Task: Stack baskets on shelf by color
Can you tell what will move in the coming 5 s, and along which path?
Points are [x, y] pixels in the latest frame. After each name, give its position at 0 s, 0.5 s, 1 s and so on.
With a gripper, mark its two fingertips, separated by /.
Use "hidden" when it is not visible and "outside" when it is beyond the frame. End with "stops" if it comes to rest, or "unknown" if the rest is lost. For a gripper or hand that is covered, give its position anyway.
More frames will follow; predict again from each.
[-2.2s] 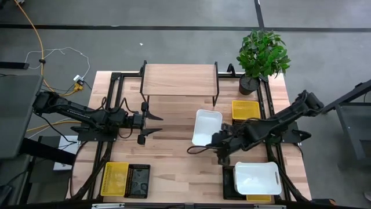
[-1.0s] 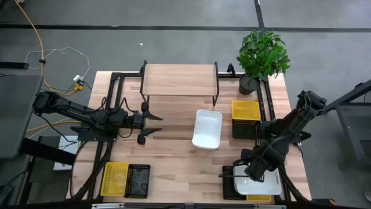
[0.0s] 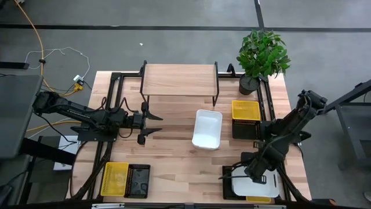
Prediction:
white plastic basket: [255, 181] [235, 171] [213, 147] [204, 128] [207, 126] stops
robot's right gripper: [254, 166]/[254, 166] [241, 157]/[241, 157] [215, 130]/[215, 130] [214, 119]/[214, 119] [219, 122]/[219, 122] [221, 124]/[221, 124] [221, 128]/[224, 125] [219, 145]/[221, 139] [214, 155]/[214, 148] [213, 151]/[212, 144] [219, 147]/[218, 140]

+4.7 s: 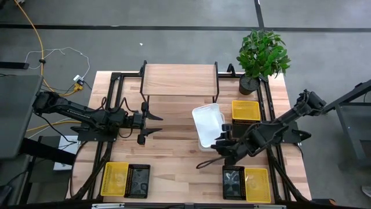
white plastic basket: [209, 125] [209, 125] [209, 125] [210, 124] [211, 122] [213, 128] [216, 127] [215, 129] [215, 130] stops
robot's right gripper: [216, 147]/[216, 140] [220, 147]/[219, 140] [222, 143]/[222, 136] [222, 142]/[222, 138] [218, 143]/[218, 143] [224, 152]/[224, 152] [222, 147]/[222, 147] [224, 152]/[224, 152] [223, 150]/[223, 150] [222, 151]/[222, 145] [227, 151]/[226, 144]

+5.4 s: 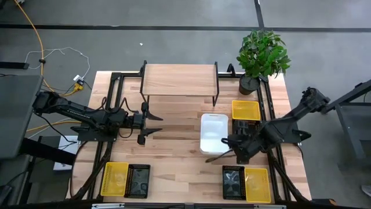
black mesh basket: [246, 129] [246, 129] [246, 129] [246, 129] [246, 129] [246, 129] [246, 129] [246, 129] [247, 130] [244, 127] [235, 135]
robot's right gripper: [230, 146]/[230, 139] [236, 141]/[238, 135] [237, 132]/[239, 127] [238, 138]/[241, 134] [238, 139]/[240, 135] [238, 141]/[241, 137] [239, 144]/[240, 140] [240, 142]/[242, 136] [244, 140]/[244, 139] [242, 136]/[242, 136] [234, 150]/[234, 150]

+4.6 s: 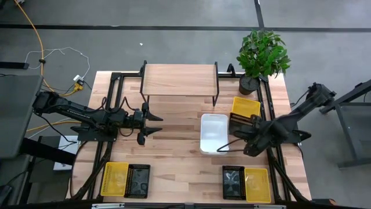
black mesh basket: [243, 126] [235, 139] [238, 163] [240, 175] [239, 179] [237, 178] stops
robot's right gripper: [241, 136]/[241, 135] [234, 161]/[234, 161] [240, 181]/[240, 181] [240, 181]/[240, 181] [238, 185]/[238, 185] [229, 183]/[229, 183] [230, 181]/[230, 181] stops

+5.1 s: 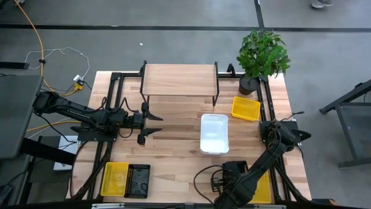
black mesh basket: [234, 183] hidden hidden hidden hidden hidden [239, 177] stops
robot's right gripper: [230, 178]/[230, 178] [229, 178]/[235, 177] [227, 184]/[233, 181] [222, 182]/[228, 179] [228, 180]/[234, 178] [237, 181]/[243, 179] [231, 182]/[237, 179] [231, 177]/[237, 173] [243, 154]/[246, 152] [249, 170]/[250, 170] [250, 176]/[250, 175]

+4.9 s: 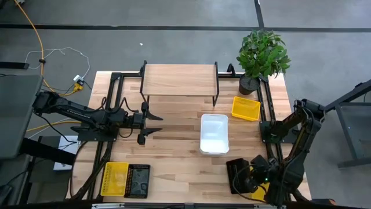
black mesh basket: [238, 175] [234, 175] [231, 174] [234, 175] [234, 175] [234, 175] [234, 175] [234, 175] [232, 175] stops
black mesh basket: [238, 176] [234, 176] [231, 175] [234, 175] [234, 175] [234, 175] [234, 175] [234, 175] [232, 175] stops
yellow mesh basket: [263, 184] [263, 184] [263, 184] [263, 184] [263, 184] [263, 184] [263, 184] [264, 182] [260, 180] [253, 166] [242, 126]
robot's right gripper: [251, 174]/[251, 174] [246, 174]/[246, 174] [243, 174]/[243, 174] [254, 178]/[254, 178] [251, 178]/[252, 178] [250, 176]/[255, 174] [250, 177]/[255, 175] [252, 178]/[253, 177] [252, 178]/[252, 178] [246, 165]/[246, 165] [237, 131]/[237, 131]

